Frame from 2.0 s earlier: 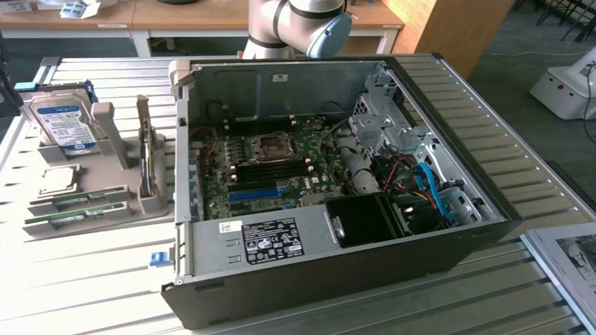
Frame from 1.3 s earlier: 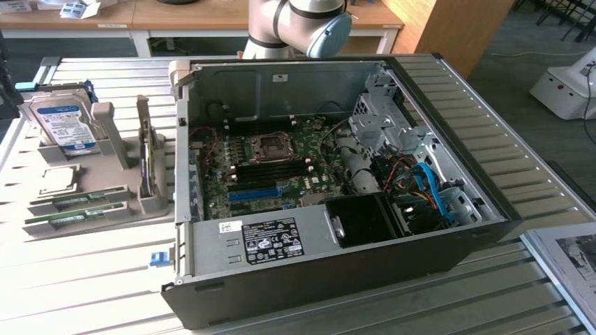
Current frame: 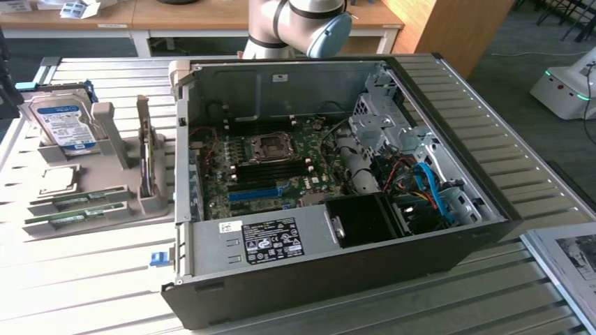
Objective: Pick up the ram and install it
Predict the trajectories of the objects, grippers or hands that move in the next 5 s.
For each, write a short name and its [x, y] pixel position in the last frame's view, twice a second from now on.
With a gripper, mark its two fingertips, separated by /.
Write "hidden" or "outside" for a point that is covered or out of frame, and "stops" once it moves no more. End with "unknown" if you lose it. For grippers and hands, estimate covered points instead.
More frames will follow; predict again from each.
black robot gripper: [8, 118]/[14, 104] [8, 118]/[14, 104] [9, 120]/[15, 106] [11, 122]/[18, 108] [14, 127]/[21, 113] [17, 131]/[23, 117] [20, 136]/[27, 122] [24, 141]/[30, 127] [27, 144]/[34, 130] [30, 148]/[37, 134] [32, 151]/[38, 137]

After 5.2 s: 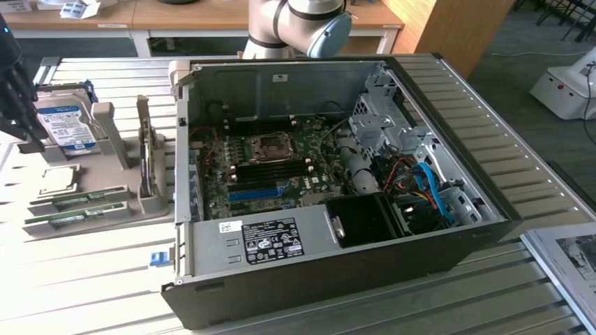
black robot gripper: [33, 152]/[39, 138] [35, 155]/[41, 141] [37, 158]/[44, 144] [40, 161]/[46, 147] [42, 165]/[49, 151] [45, 168]/[51, 154] [47, 171]/[54, 157] [49, 174]/[56, 160] [51, 177]/[57, 163] [53, 179]/[59, 165] [55, 181]/[61, 167]

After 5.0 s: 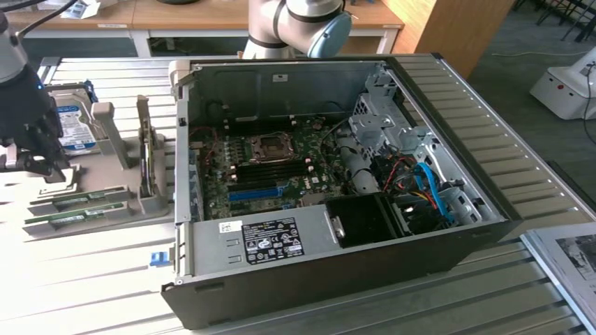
black robot gripper: [55, 181]/[61, 167] [57, 184]/[63, 170] [59, 187]/[64, 173] [61, 189]/[67, 175] [63, 191]/[68, 177] [64, 193]/[69, 179] [64, 194]/[70, 180] [64, 195]/[70, 181] [64, 196]/[69, 182] [64, 199]/[69, 185] [63, 202]/[68, 188]

